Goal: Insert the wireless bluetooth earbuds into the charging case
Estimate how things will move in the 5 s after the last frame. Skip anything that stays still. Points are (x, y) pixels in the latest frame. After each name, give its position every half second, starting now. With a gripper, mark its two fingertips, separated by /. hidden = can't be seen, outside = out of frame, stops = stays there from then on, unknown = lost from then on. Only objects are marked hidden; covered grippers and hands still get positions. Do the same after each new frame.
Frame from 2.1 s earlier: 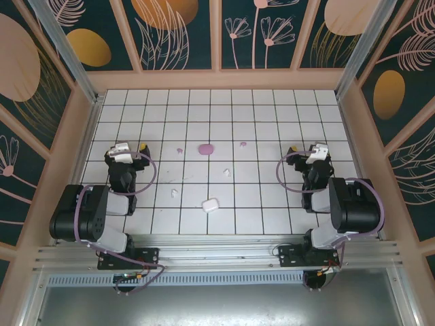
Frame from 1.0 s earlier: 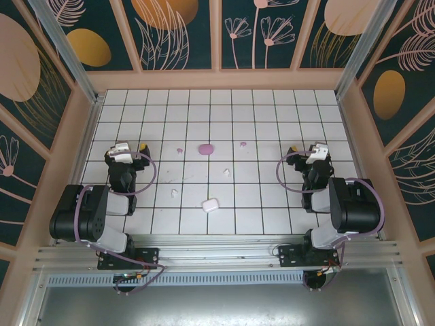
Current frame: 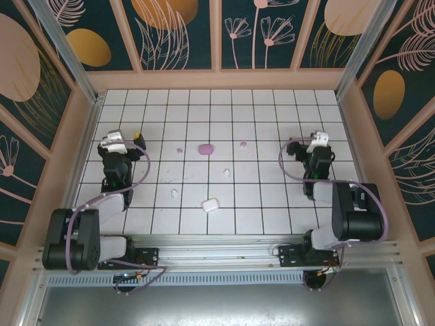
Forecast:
white charging case: (211, 205) (211, 205) hidden (211, 205) hidden hidden hidden hidden hidden hidden (236, 137)
robot's left gripper: (110, 139)/(135, 134) (113, 142)/(136, 133) (145, 171)/(166, 164) (149, 172)/(169, 167) (158, 169)/(174, 166) (176, 153)/(188, 154) (216, 146)/(226, 155) (220, 144)/(229, 150) (230, 142)/(236, 149) (234, 138)/(239, 142) (236, 135)/(238, 136)
robot's right gripper: (295, 138)/(318, 142) (250, 145)/(272, 146) (196, 210)/(218, 199) (200, 210)/(220, 199) (204, 209)/(219, 203) (219, 159)/(234, 159) (228, 132)/(241, 138) (228, 136)/(240, 142) (235, 132)/(246, 138) (230, 131)/(239, 140) (225, 129)/(239, 139)

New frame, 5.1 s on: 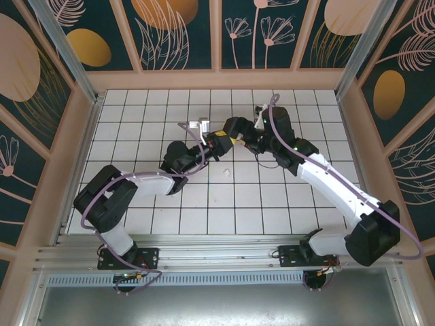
white charging case: (236, 137) (221, 121) (217, 118) (215, 120) (214, 122) (213, 129) (213, 144) (213, 149) (212, 148) stops
robot's left gripper: (234, 133)/(236, 134) (220, 122)/(221, 123) (217, 123)/(217, 124) (217, 124)/(216, 125) (213, 125)/(217, 131) (199, 126)/(211, 141) (202, 137)/(208, 151) (206, 141)/(208, 151) (207, 144)/(208, 152) (209, 145)/(210, 153) (209, 146)/(210, 149)
robot's right gripper: (225, 127)/(239, 137) (229, 116)/(238, 116) (225, 121)/(231, 119) (222, 123)/(223, 121) (222, 126)/(224, 125) (218, 134)/(219, 131) (219, 145)/(220, 142) (219, 149)/(219, 146) (218, 147)/(218, 144) stops

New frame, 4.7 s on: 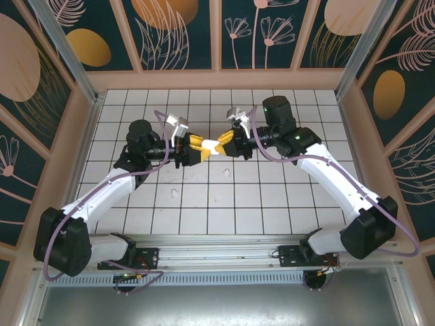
white charging case: (211, 147) (209, 145) (207, 145) (207, 145) (205, 143) (201, 143) (196, 151) (190, 158) stops
robot's left gripper: (209, 145)/(210, 151) (208, 145)/(208, 148) (205, 145)/(206, 148) (205, 150)/(206, 153) (203, 146)/(204, 149) (199, 146)/(201, 149) (191, 158)/(193, 161) (186, 162)/(189, 164) stops
robot's right gripper: (217, 147)/(218, 144) (215, 147)/(217, 138) (213, 146)/(216, 139) (213, 137)/(218, 132) (215, 134)/(222, 130) (225, 130)/(234, 127) (227, 159)/(237, 159) (220, 169)/(230, 167) (221, 172)/(231, 169) stops

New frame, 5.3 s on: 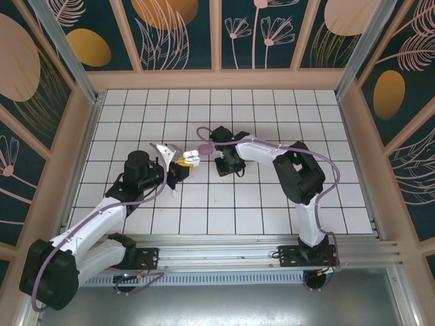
white charging case: (192, 158) (193, 157) (194, 156) (199, 153) (207, 146) stops
robot's left gripper: (189, 162)/(191, 165) (189, 162)/(191, 164) (190, 161)/(192, 164) (199, 159)/(201, 161) (205, 150)/(207, 152) (206, 147)/(208, 149) stops
robot's right gripper: (224, 173)/(230, 171) (225, 172)/(230, 170) (228, 161)/(232, 160) (231, 141)/(236, 140) (220, 130)/(225, 128) (215, 135)/(220, 132) (213, 134)/(218, 131) (211, 132)/(216, 130) (209, 134)/(214, 132) (210, 136)/(215, 133) (211, 138)/(217, 135)

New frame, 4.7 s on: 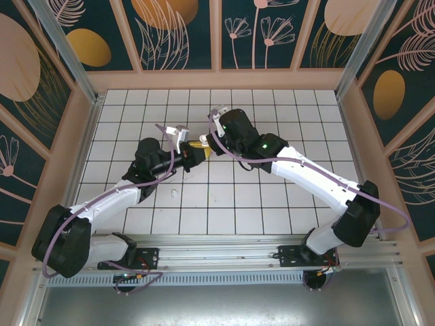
white charging case: (208, 143) (208, 143) (207, 142) (205, 140) (204, 139) (203, 139) (202, 137) (189, 139) (172, 148) (160, 155) (148, 154)
white earbud: hidden hidden hidden hidden hidden hidden (205, 135) (193, 138) (177, 146) (165, 153) (152, 152)
robot's left gripper: (208, 146)/(209, 148) (207, 146)/(209, 148) (206, 145)/(208, 146) (206, 144)/(208, 146) (204, 142)/(206, 144) (204, 142)/(206, 144) (204, 142)/(205, 144) (187, 142)/(190, 144) (168, 155)/(172, 157) (161, 161)/(165, 163) (145, 159)/(150, 160)
robot's right gripper: (211, 137)/(216, 134) (211, 138)/(217, 135) (208, 137)/(216, 134) (206, 137)/(216, 134) (203, 135)/(214, 132) (202, 135)/(214, 132) (203, 130)/(216, 127) (224, 124)/(236, 123) (204, 157)/(212, 157) (184, 179)/(191, 180) (175, 185)/(183, 187)

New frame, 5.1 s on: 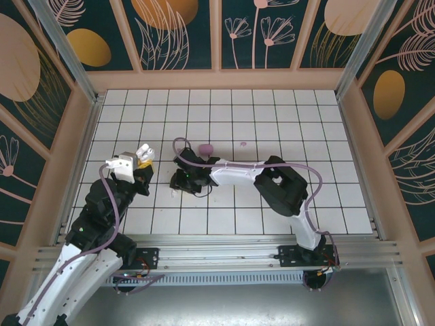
white charging case: (145, 153) (146, 157) (145, 157) (145, 158) (145, 158) (151, 158) (165, 156) (177, 154) (185, 153) (192, 151) (196, 150)
white earbud: (150, 151) (150, 155) (150, 155) (149, 156) (150, 156) (155, 157) (170, 155) (182, 153) (189, 152) (196, 150) (200, 149)
robot's left gripper: (145, 160)/(149, 161) (146, 162)/(150, 163) (145, 163)/(149, 164) (144, 163)/(148, 164) (145, 164)/(149, 165) (148, 165)/(152, 166) (160, 163)/(164, 164) (178, 158)/(182, 160) (189, 155)/(191, 157) (191, 156)/(193, 158) (197, 153)/(200, 156)
robot's right gripper: (174, 186)/(182, 188) (171, 187)/(180, 190) (170, 189)/(180, 191) (170, 190)/(179, 192) (172, 191)/(179, 192) (178, 190)/(184, 190) (206, 178)/(212, 178) (228, 169)/(234, 169) (233, 169)/(238, 169) (233, 165)/(239, 165) (234, 136)/(240, 136)

